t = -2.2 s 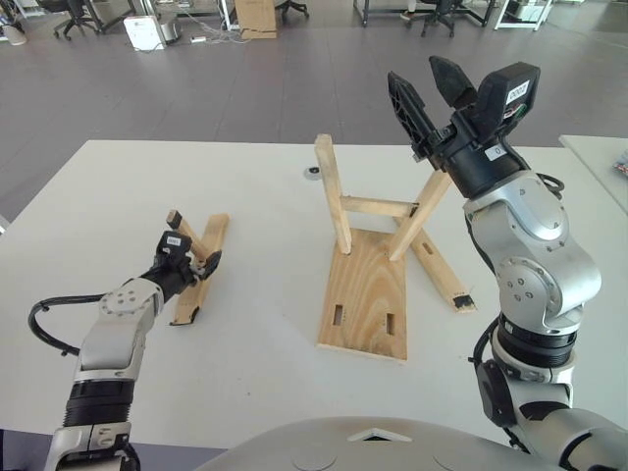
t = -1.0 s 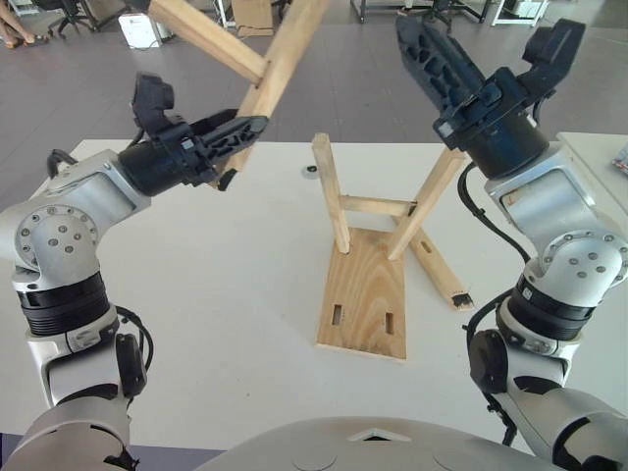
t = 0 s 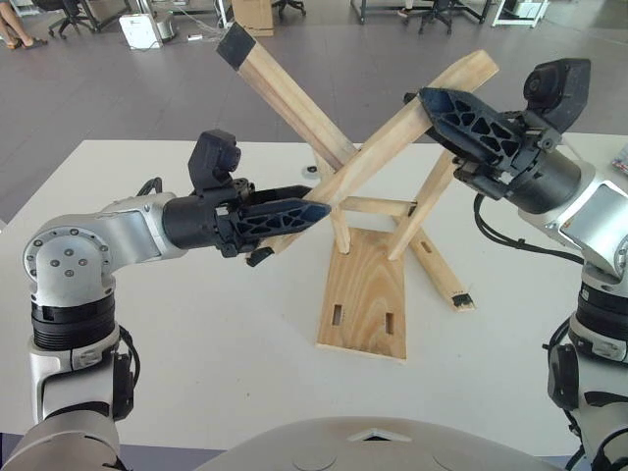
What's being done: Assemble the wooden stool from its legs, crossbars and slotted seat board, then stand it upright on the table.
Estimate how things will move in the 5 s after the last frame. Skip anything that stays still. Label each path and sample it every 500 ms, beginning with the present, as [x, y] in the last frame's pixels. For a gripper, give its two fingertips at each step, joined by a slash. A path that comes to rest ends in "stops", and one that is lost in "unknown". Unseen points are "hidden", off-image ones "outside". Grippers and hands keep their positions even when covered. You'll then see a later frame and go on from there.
wooden leg with crossbar: [353, 145] [359, 192] [408, 242] [434, 267] [432, 284] [440, 282] [430, 290] [419, 287] stops
wooden leg with slot: [434, 259] [434, 260] [434, 261] [434, 261] [434, 261] [434, 262] [434, 262] [434, 262] [434, 262] [435, 262] [460, 218]
left gripper: [313, 188]/[332, 208] [272, 285]/[281, 302] [253, 313]/[271, 327] [258, 308]/[277, 322] [259, 311]/[278, 326] [260, 313]/[278, 328] [262, 314]/[280, 329] [265, 314]/[284, 329] [269, 313]/[288, 328] [272, 311]/[291, 327] [221, 273]/[242, 282]
right gripper: [419, 90]/[404, 96] [387, 159]/[389, 145] [427, 234]/[430, 208] [450, 269]/[447, 236] [446, 287]/[443, 252] [456, 287]/[452, 252] [442, 298]/[439, 264] [429, 318]/[437, 289] [435, 298]/[447, 276] [435, 285]/[451, 270] [458, 249]/[467, 238]

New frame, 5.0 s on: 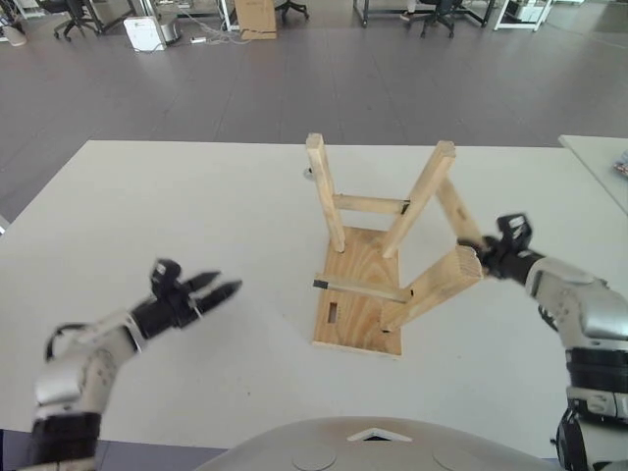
wooden leg with slot: [460, 218] [400, 69] [341, 100] [323, 90] [192, 146] [225, 231] [257, 258] [277, 271] [294, 268] [301, 269] [304, 272]
left gripper: [221, 273]/[242, 282] [289, 76]/[291, 93] [273, 13]/[300, 16] [242, 0]/[274, 0] [165, 86]/[175, 100] [229, 188]/[229, 214] [263, 220]/[262, 250] [281, 235]/[279, 267] [306, 232]/[303, 263] [315, 237]/[313, 268] [314, 261]/[311, 294]
right gripper: [458, 249]/[467, 238] [404, 118]/[424, 91] [386, 173]/[402, 137] [380, 162]/[388, 131] [522, 142]/[547, 140] [445, 257]/[470, 246] [408, 279]/[429, 268] [396, 269]/[415, 264] [378, 274]/[395, 268] [378, 273]/[395, 267] [386, 261]/[405, 255]

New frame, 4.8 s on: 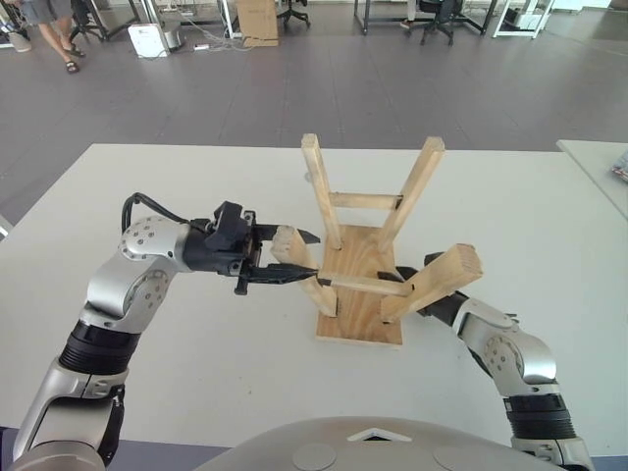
wooden leg with crossbar: [419, 283] [423, 281] [423, 282] [428, 272] [452, 236] [453, 225] [454, 219] [456, 214] [448, 207] [441, 199] [436, 198]
wooden leg with slot: [304, 270] [305, 277] [305, 278] [314, 275] [370, 261] [381, 254] [383, 250] [387, 248] [382, 243] [378, 236] [365, 230]
slotted seat board with two legs: [362, 258] [360, 257] [360, 258] [363, 255] [372, 243] [373, 237] [373, 234] [372, 232] [365, 228] [359, 222] [359, 218]
left gripper: [320, 240]/[319, 272] [292, 300]/[293, 339] [277, 320]/[286, 358] [271, 326]/[286, 363] [284, 321]/[298, 358] [288, 310]/[303, 345] [264, 253]/[281, 285] [245, 180]/[263, 211] [277, 186]/[289, 219] [286, 194]/[298, 229] [296, 204]/[305, 240]
right gripper: [378, 273]/[395, 267] [415, 227]/[436, 220] [424, 250]/[438, 228] [431, 258]/[443, 226] [429, 124]/[471, 86] [434, 118]/[476, 81] [484, 157]/[519, 124] [495, 234]/[521, 209] [419, 276]/[437, 258] [439, 211]/[457, 192] [428, 224]/[447, 207]

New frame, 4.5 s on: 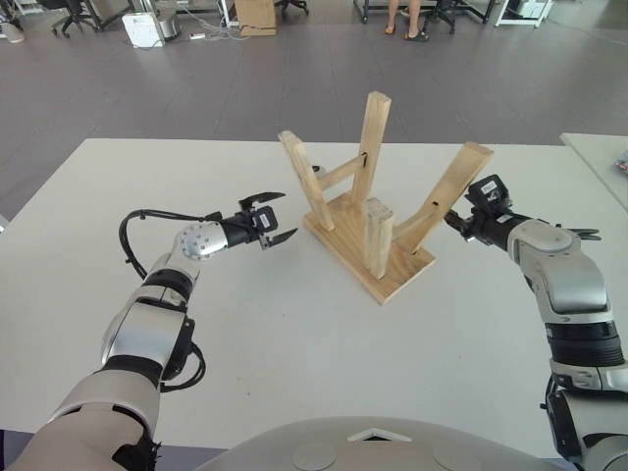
wooden leg with crossbar: [441, 199] [436, 198] [431, 197] [425, 194] [417, 208] [413, 219] [409, 208] [403, 191] [393, 190] [384, 196] [380, 196]
wooden leg with slot: [378, 236] [365, 230] [352, 223] [345, 217] [371, 262] [390, 293] [387, 264] [380, 215] [373, 218] [368, 241] [366, 244]
slotted seat board with two legs: [359, 222] [359, 218] [359, 214] [356, 210] [333, 244] [320, 268] [320, 259] [320, 245] [324, 246] [327, 253] [321, 252]
left gripper: [286, 194]/[298, 229] [296, 204]/[305, 240] [307, 214]/[312, 252] [297, 220]/[305, 258] [244, 227]/[258, 262] [241, 233]/[255, 265] [257, 245]/[265, 267] [256, 263]/[259, 273] [254, 260]/[255, 267] [256, 250]/[258, 261] [264, 253]/[268, 265]
right gripper: [439, 211]/[457, 192] [428, 224]/[447, 207] [417, 236]/[436, 222] [398, 229]/[418, 218] [387, 241]/[402, 230] [410, 272]/[417, 255] [424, 283]/[428, 268] [419, 283]/[421, 276] [420, 276]/[423, 270] [418, 270]/[423, 262] [404, 277]/[409, 264]

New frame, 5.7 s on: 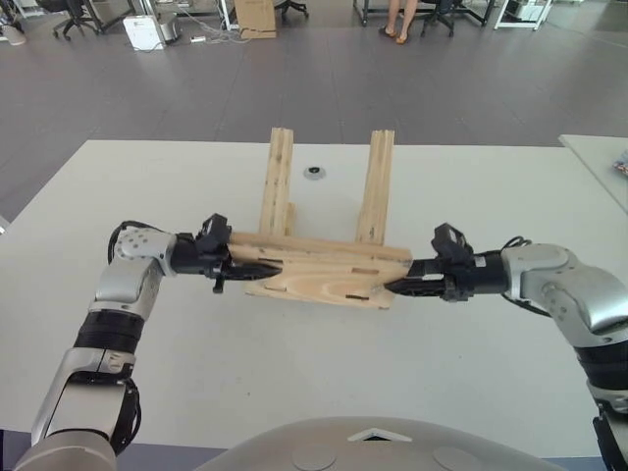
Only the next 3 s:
wooden leg with crossbar: [375, 196] [394, 103] [381, 143] [380, 137] [380, 142] stops
wooden leg with slot: [363, 247] [400, 147] [377, 109] [376, 105] [376, 109] stops
slotted seat board with two legs: [314, 251] [351, 128] [334, 96] [336, 91] [336, 96] stops
left gripper: [277, 256]/[283, 270] [300, 120]/[312, 126] [257, 79]/[250, 106] [247, 114]/[253, 120] [191, 221]/[233, 226] [197, 222]/[239, 225] [191, 220]/[235, 223]
right gripper: [384, 286]/[391, 267] [439, 91]/[444, 98] [414, 103]/[426, 101] [421, 163]/[442, 151] [454, 249]/[459, 246] [446, 248]/[450, 246] [444, 248]/[448, 245]

